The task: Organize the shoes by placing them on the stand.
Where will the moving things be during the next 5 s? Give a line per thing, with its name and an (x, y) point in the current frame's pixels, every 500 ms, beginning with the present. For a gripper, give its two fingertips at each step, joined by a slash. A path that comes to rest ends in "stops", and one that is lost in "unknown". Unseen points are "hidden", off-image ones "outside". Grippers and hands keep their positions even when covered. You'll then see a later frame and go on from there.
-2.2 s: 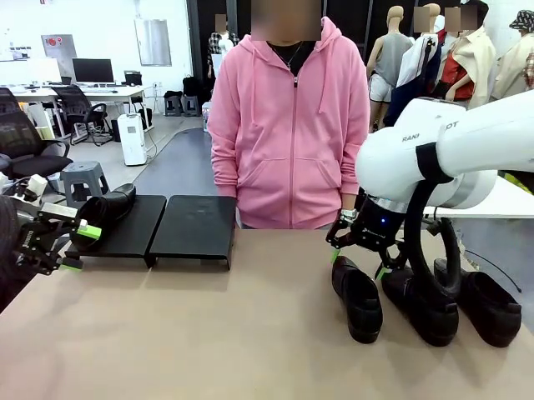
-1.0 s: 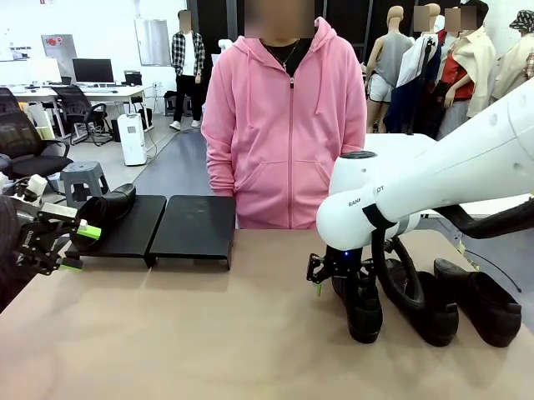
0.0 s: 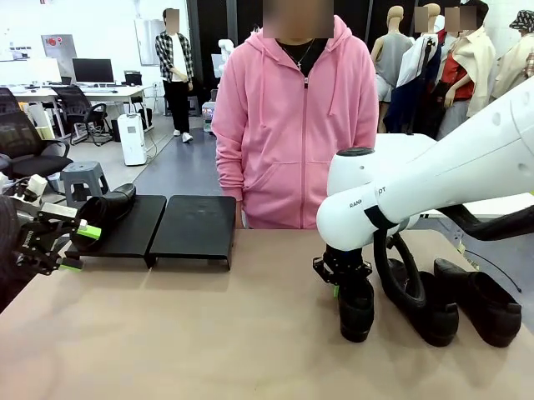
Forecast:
black leather shoe: (354, 298) (370, 297) (384, 317) (289, 298) (254, 313) (243, 332) stops
robot's right gripper: (341, 295)/(339, 294) (353, 292)/(351, 292) (368, 313)/(365, 313) (270, 294)/(267, 295) (231, 315)/(229, 315) (227, 329)/(224, 329) (227, 320)/(212, 319) (294, 291)/(253, 289) (417, 268)/(378, 244) (526, 291)/(484, 254) (525, 293)/(481, 257)

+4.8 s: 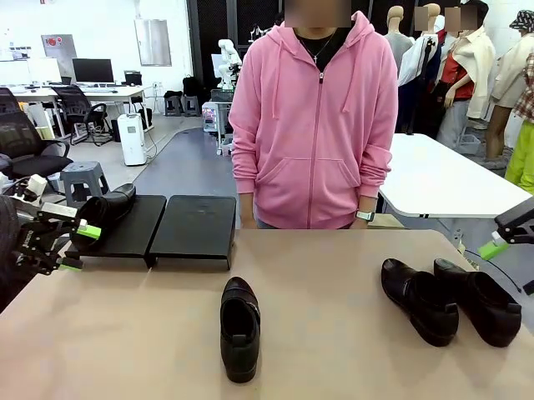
black leather shoe: (240, 330) (240, 330) (240, 330) (240, 330) (240, 330) (240, 330) (240, 330) (240, 330) (238, 330) (234, 330) (212, 310)
robot's left gripper: (98, 236)/(82, 264) (98, 236)/(82, 264) (98, 236)/(82, 264) (131, 240)/(104, 265) (220, 306)/(178, 317) (229, 302)/(187, 307) (232, 316)/(190, 321) (230, 331)/(196, 334) (222, 332)/(210, 334) (218, 333)/(216, 333) (193, 307)/(191, 307)

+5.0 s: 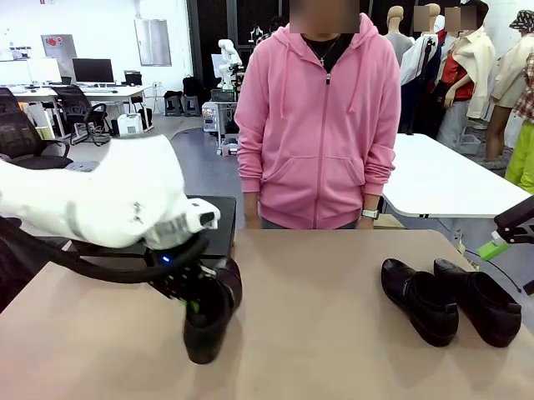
black leather shoe: (212, 310) (133, 258) (77, 238) (89, 233) (120, 204) (130, 199) (134, 206) (138, 215) stops
robot's left gripper: (193, 307)/(191, 307) (105, 253)/(103, 253) (53, 240)/(52, 240) (64, 239)/(62, 239) (108, 201)/(107, 201) (116, 201)/(114, 201) (120, 209)/(119, 209) (130, 208)/(116, 209) (135, 200)/(107, 201) (101, 200)/(66, 201) (45, 223)/(21, 241)

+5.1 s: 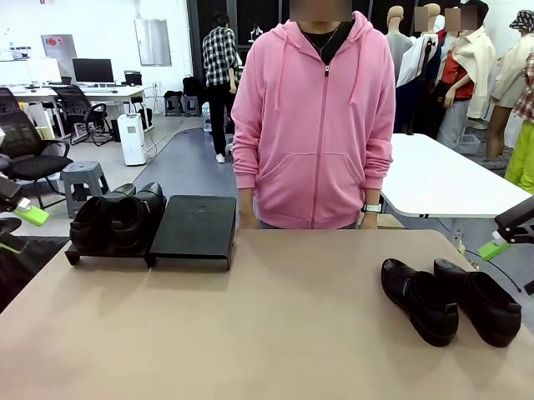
robot's left gripper: (44, 222)/(24, 245) (52, 215)/(37, 243) (47, 214)/(32, 242) stops
robot's right gripper: (527, 293)/(483, 257) (527, 293)/(483, 257) (527, 293)/(483, 257) (527, 293)/(483, 257) (524, 292)/(479, 258) (484, 269)/(434, 261) (498, 271)/(446, 262) (490, 290)/(445, 289) (470, 290)/(430, 291) (468, 296)/(432, 297) (456, 302)/(439, 303)

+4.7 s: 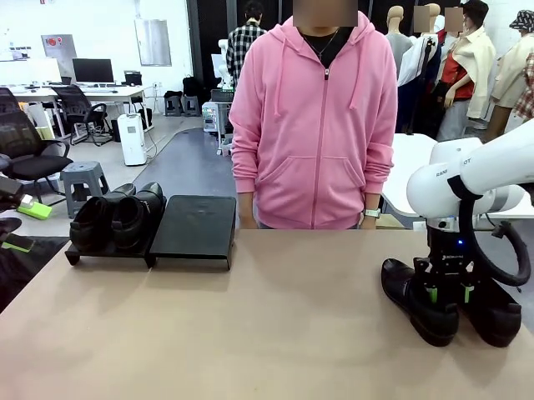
black leather shoe: (421, 302) (422, 298) (422, 295) (433, 289) (445, 283) (376, 299) (308, 315) (253, 328) stops
robot's right gripper: (464, 300)/(434, 301) (451, 305)/(443, 305) (447, 298)/(446, 298) (471, 291)/(469, 291) (475, 300)/(472, 299) (356, 314)/(354, 314) (272, 340)/(270, 339) (268, 345)/(266, 344) (279, 341)/(260, 336) (430, 323)/(384, 309) outside

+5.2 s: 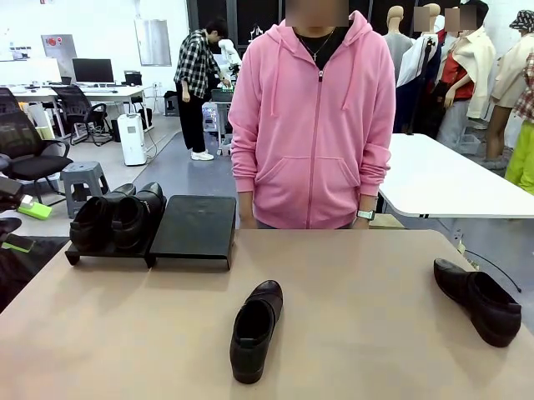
robot's left gripper: (48, 216)/(32, 244) (48, 216)/(32, 244) (48, 216)/(32, 244) (48, 216)/(32, 244) (109, 244)/(78, 262) (202, 306)/(161, 303) (236, 316)/(197, 310) (266, 323)/(224, 315) (295, 328)/(254, 319) (292, 344)/(252, 332) (290, 343)/(265, 336)

